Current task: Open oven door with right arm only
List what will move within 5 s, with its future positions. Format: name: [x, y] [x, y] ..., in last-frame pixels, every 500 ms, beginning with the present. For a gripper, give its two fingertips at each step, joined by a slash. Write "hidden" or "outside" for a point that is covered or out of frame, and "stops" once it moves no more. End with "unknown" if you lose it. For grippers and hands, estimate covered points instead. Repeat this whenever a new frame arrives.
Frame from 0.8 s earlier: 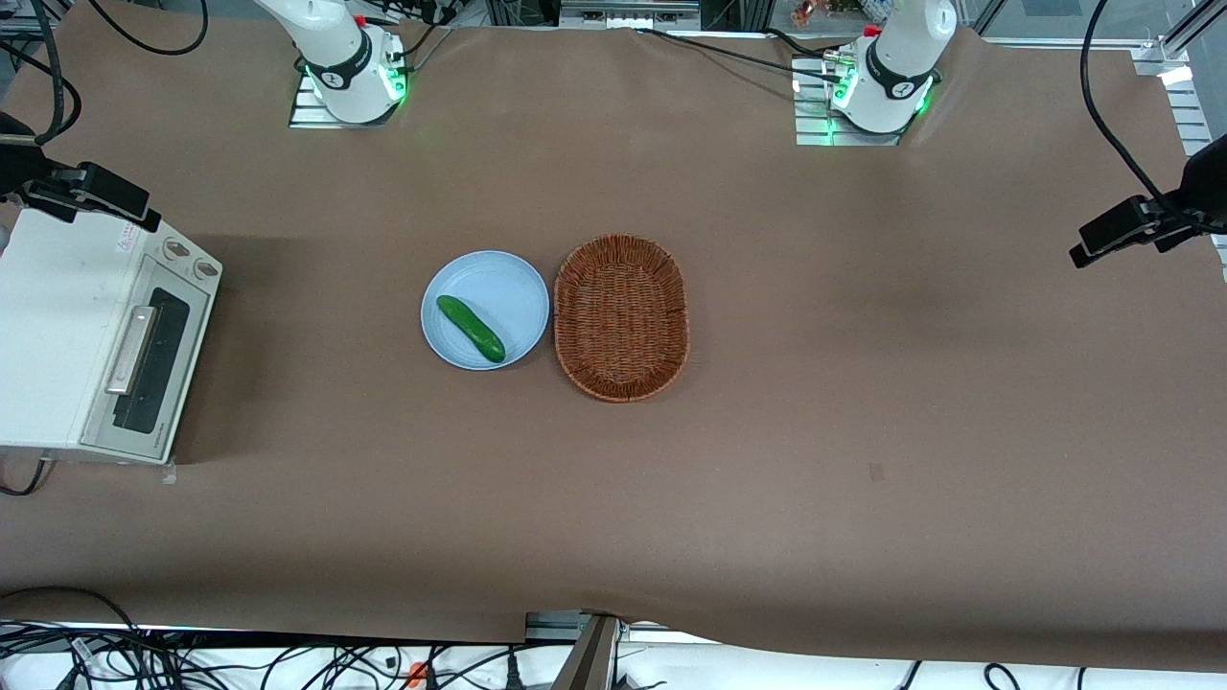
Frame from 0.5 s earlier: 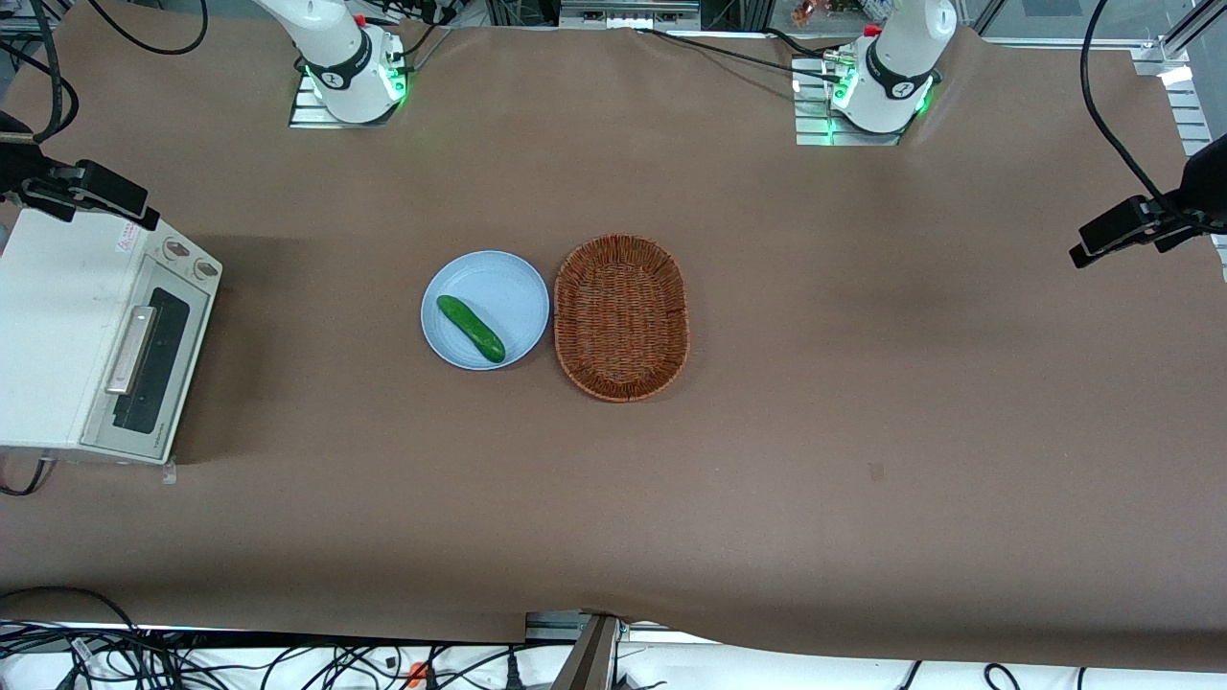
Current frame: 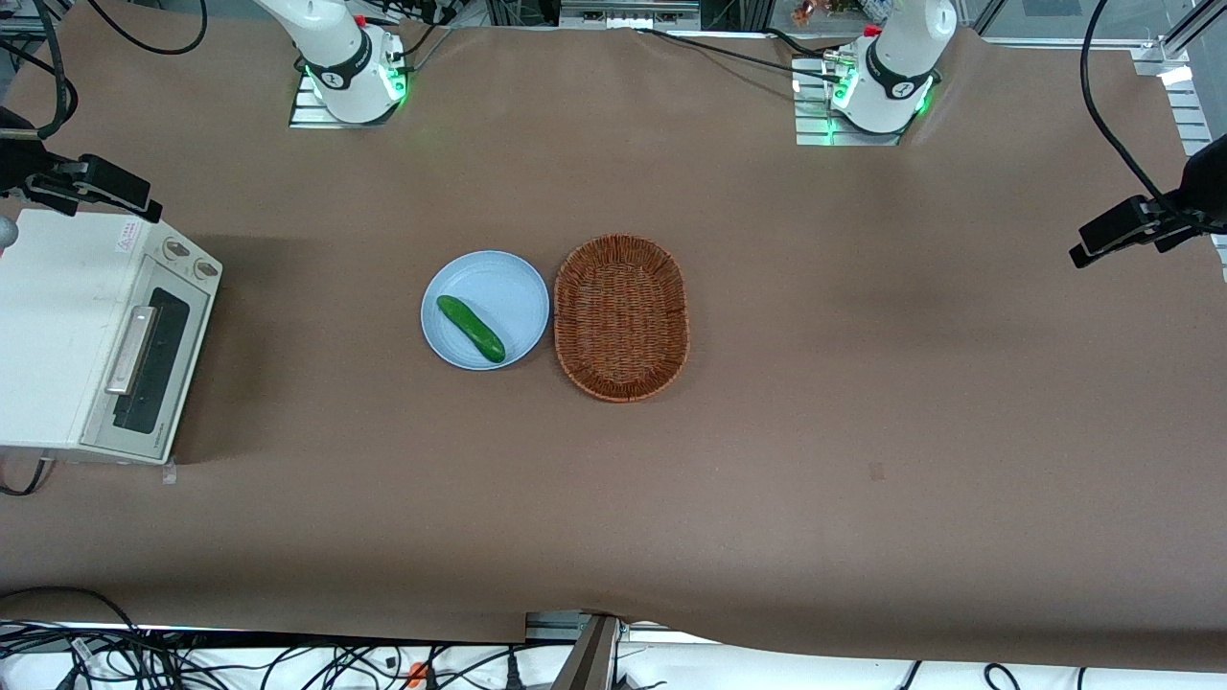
gripper: [80, 210]/[156, 216] [81, 208]/[156, 214] [83, 206]/[158, 211] [91, 205]/[166, 211] [180, 238]/[245, 239] [243, 272]/[262, 270] [246, 287]/[246, 287] [219, 300]/[219, 300] [181, 314]/[182, 314] [134, 329]/[135, 328] [128, 333]/[128, 333]

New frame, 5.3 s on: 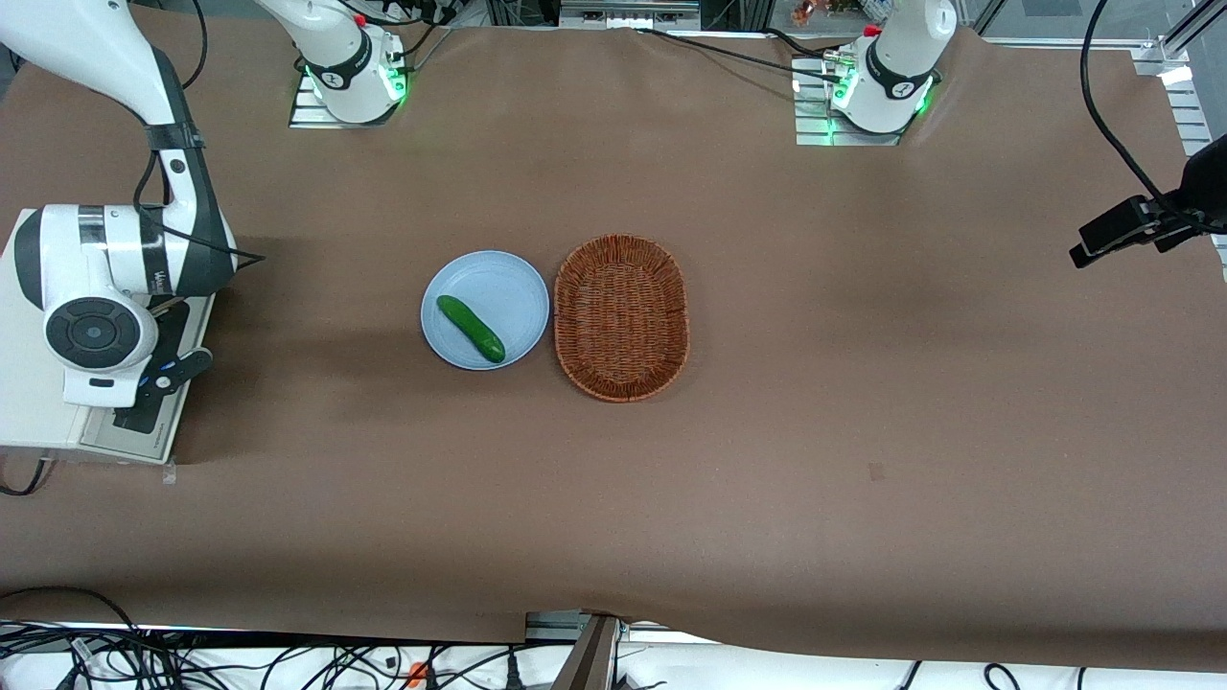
oven door with glass window: [150, 366] [151, 366] [164, 367] [183, 369] [205, 372] [223, 377] stops
gripper: [128, 336]/[128, 335] [135, 338]/[136, 337] [157, 343]/[157, 342] [202, 352]/[202, 352] [254, 366]/[255, 366] [282, 376]/[283, 375] [289, 374]/[289, 374] [306, 361]/[307, 361] [277, 366]/[292, 364] [202, 359]/[257, 341] [115, 313]/[182, 300]

